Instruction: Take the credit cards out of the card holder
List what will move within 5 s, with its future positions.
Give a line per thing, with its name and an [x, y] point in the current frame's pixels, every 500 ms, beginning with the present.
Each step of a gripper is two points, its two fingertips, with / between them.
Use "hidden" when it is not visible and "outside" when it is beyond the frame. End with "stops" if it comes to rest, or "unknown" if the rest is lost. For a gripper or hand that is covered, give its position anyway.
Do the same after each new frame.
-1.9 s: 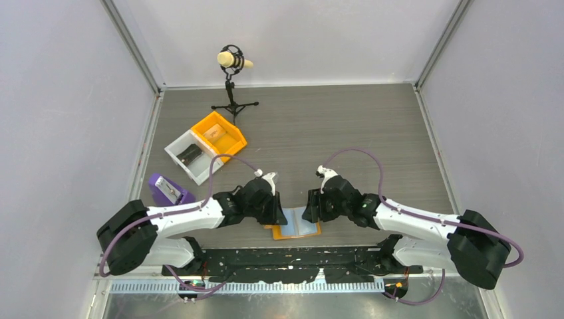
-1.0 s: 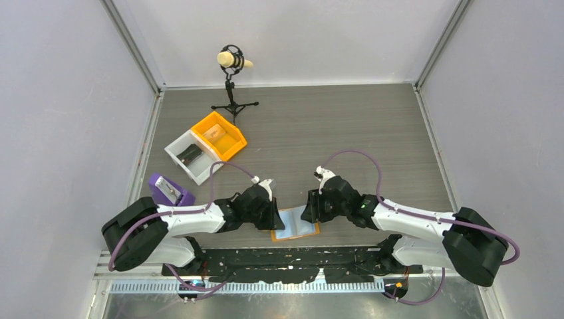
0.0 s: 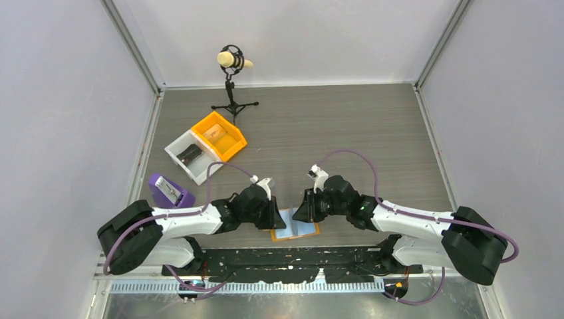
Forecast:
robot's left gripper: [284, 225]/[285, 225] [281, 223]/[284, 223] [277, 223]/[280, 223] [273, 223]/[277, 223] [270, 221]/[275, 221] [270, 220]/[273, 220] [274, 226]/[276, 225] stops

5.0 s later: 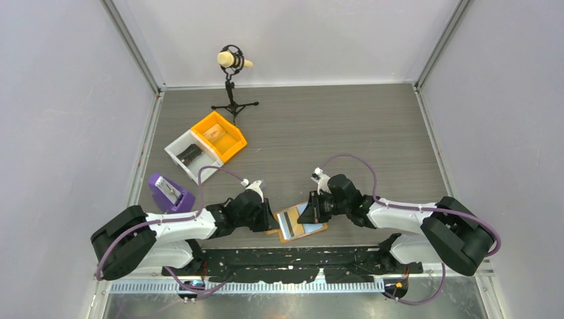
gold credit card with black stripe: [293, 221] [293, 221] [296, 219] [302, 207] [302, 198] [293, 193] [284, 200] [286, 203] [283, 204] [280, 207] [280, 212]
robot's left gripper: [277, 225]/[279, 225] [276, 225]/[279, 225] [276, 225]/[278, 225] [273, 222]/[279, 222] [262, 195]/[275, 191] [264, 194]/[277, 189] [270, 193]/[280, 186] [280, 199]/[281, 197] [275, 192]/[275, 192] [278, 200]/[278, 200] [278, 201]/[278, 202]
robot's right gripper: [299, 220]/[299, 220] [299, 220]/[300, 220] [303, 216]/[303, 216] [311, 209]/[311, 209] [306, 202]/[306, 202] [300, 196]/[300, 196] [295, 206]/[296, 205] [290, 208]/[291, 207] [291, 215]/[303, 199] [299, 206]/[306, 196] [296, 209]/[302, 200]

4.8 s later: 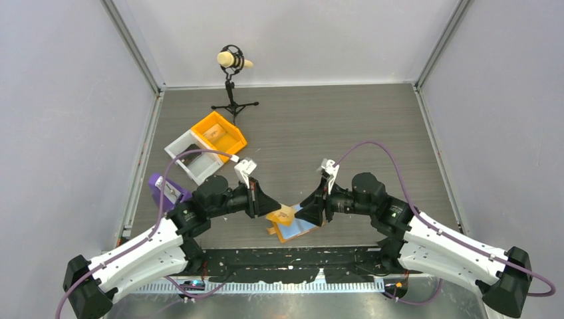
gold credit card with black stripe: [281, 215] [278, 204] [277, 195] [282, 192] [284, 201] [276, 192] [241, 161] [220, 142] [216, 136] stops
robot's left gripper: [280, 204]/[280, 204] [271, 191]/[271, 191] [272, 188]/[272, 188] [268, 198]/[272, 199] [269, 204]/[273, 205] [271, 203]/[271, 203] [235, 160]/[236, 160] [213, 138]/[214, 138] [208, 132]/[209, 131] stops
robot's right gripper: [296, 214]/[300, 204] [294, 205]/[299, 200] [288, 198]/[289, 195] [293, 191]/[293, 190] [293, 199]/[293, 199] [293, 203]/[292, 199] [303, 190]/[314, 178] [312, 201]/[326, 190] [315, 201]/[330, 190] stops

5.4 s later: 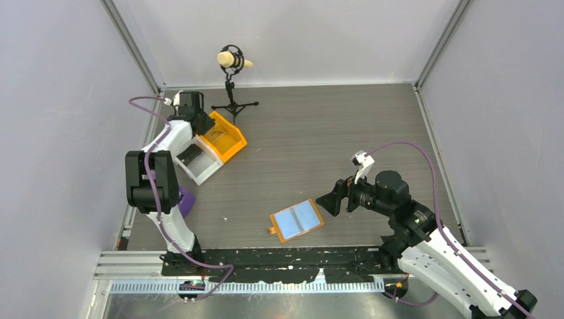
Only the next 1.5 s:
robot's left gripper: [209, 127]/[212, 125] [207, 125]/[211, 122] [207, 125]/[214, 120] [239, 160]/[258, 158]
robot's right gripper: [316, 200]/[333, 190] [316, 201]/[332, 191] [312, 196]/[330, 187] [318, 181]/[339, 172]

